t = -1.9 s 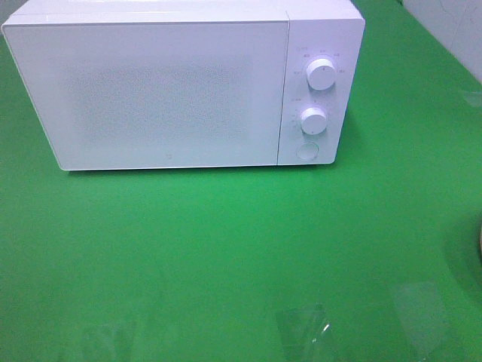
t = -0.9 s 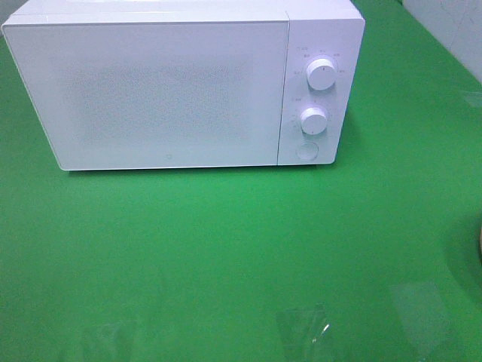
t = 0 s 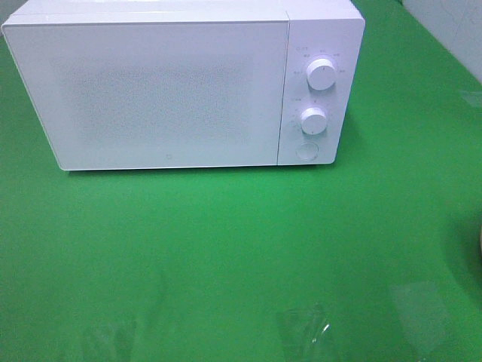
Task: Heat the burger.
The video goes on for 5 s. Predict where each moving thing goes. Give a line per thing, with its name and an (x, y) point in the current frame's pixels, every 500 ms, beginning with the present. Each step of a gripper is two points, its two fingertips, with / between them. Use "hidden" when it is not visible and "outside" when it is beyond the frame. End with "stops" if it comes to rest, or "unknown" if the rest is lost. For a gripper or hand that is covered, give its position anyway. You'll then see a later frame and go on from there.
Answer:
black robot gripper: outside outside outside (380, 130)/(385, 130) (356, 141)/(361, 141) (340, 148)/(344, 148) (336, 152)/(341, 153) (336, 155)/(340, 157) (338, 162)/(339, 167) (337, 170)/(337, 175) (327, 163)/(327, 167)

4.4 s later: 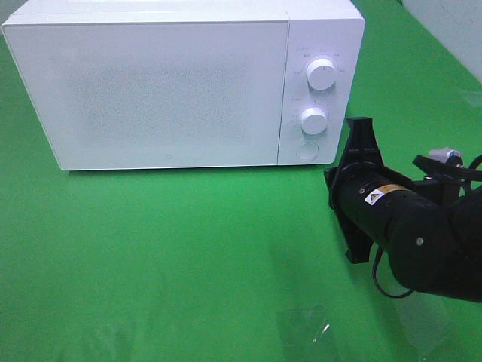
white microwave door: (157, 95) (157, 95) (157, 95) (157, 95) (157, 95) (157, 95) (157, 95) (150, 113) (115, 145) (90, 163) (85, 166)
black robot gripper: (339, 172)/(339, 176) (329, 164)/(329, 168) (319, 156)/(319, 160) (313, 149)/(313, 153) (310, 150)/(310, 154) (309, 150)/(309, 154) (307, 149)/(307, 153) (305, 149)/(305, 153) (304, 149)/(304, 153) (305, 148)/(305, 152) (305, 144)/(305, 148)

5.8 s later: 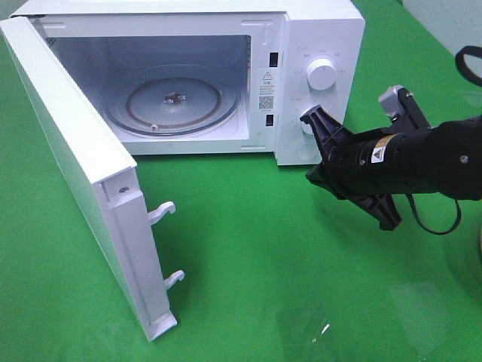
black robot gripper: (307, 173)/(308, 176) (339, 194)/(343, 195) (339, 229)/(345, 233) (413, 232)/(419, 236) (461, 230)/(471, 233) (455, 247)/(480, 247) (459, 256)/(480, 256) (468, 256)/(480, 253) (480, 255)/(480, 250) (480, 251)/(480, 248) (480, 241)/(480, 239)

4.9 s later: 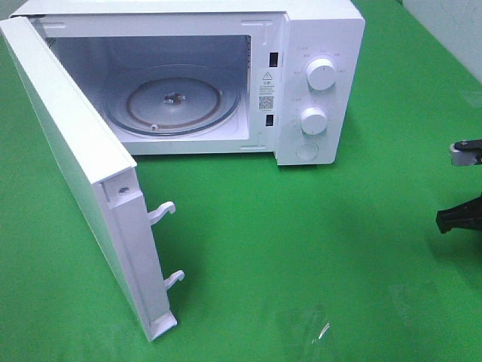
burger with lettuce: hidden hidden hidden hidden hidden (413, 146) (392, 145) (364, 145) (372, 154) (339, 153) (313, 156)
pink plate: hidden hidden hidden hidden hidden (425, 179) (407, 178) (385, 178) (397, 189) (369, 187) (347, 186)
black robot gripper: (480, 245)/(480, 243) (480, 226)/(480, 224) (480, 226)/(480, 224) (480, 225)/(480, 221) (470, 218)/(470, 212) (439, 217)/(440, 209) (415, 216)/(417, 207) (401, 216)/(402, 208) (415, 229)/(416, 221) (400, 227)/(400, 219) (387, 222)/(386, 214)

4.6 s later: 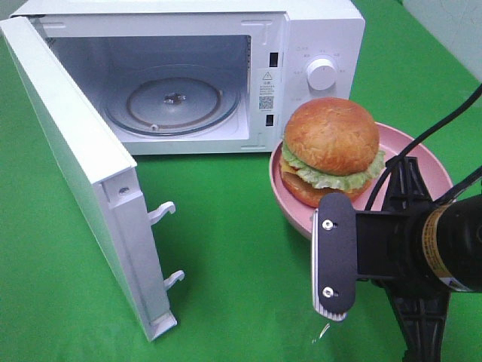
burger with lettuce: (330, 152) (309, 158) (290, 163) (279, 164) (277, 158) (274, 154) (267, 144) (264, 138) (246, 133) (215, 142) (211, 141)
pink plate: (361, 186) (344, 186) (328, 187) (317, 184) (313, 178) (308, 174) (299, 165) (296, 158) (276, 152) (245, 159) (241, 156)
black robot gripper: (395, 225)/(395, 217) (386, 221)/(384, 213) (377, 218)/(375, 210) (372, 211)/(369, 204) (371, 203)/(368, 195) (369, 196)/(366, 189) (363, 189)/(360, 181) (358, 182)/(355, 174) (336, 175)/(333, 167) (305, 180)/(302, 173) (298, 178)/(295, 170)

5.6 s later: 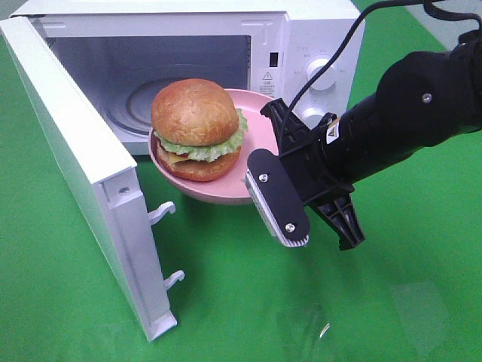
burger with lettuce: (197, 130) (181, 127) (174, 127) (167, 120) (159, 108) (152, 97) (153, 90) (155, 86) (158, 81) (161, 79) (163, 78)
pink plate: (226, 146) (210, 142) (205, 141) (196, 135) (187, 125) (178, 114) (178, 108) (181, 103) (183, 98) (185, 96) (186, 95)
black robot gripper: (278, 164)/(275, 157) (260, 160)/(257, 153) (250, 157)/(247, 149) (239, 149)/(236, 142) (228, 138)/(225, 131) (216, 127)/(214, 121) (211, 121)/(209, 114) (207, 115)/(205, 109) (203, 110)/(202, 103) (201, 108)/(200, 101) (199, 106)/(198, 100)

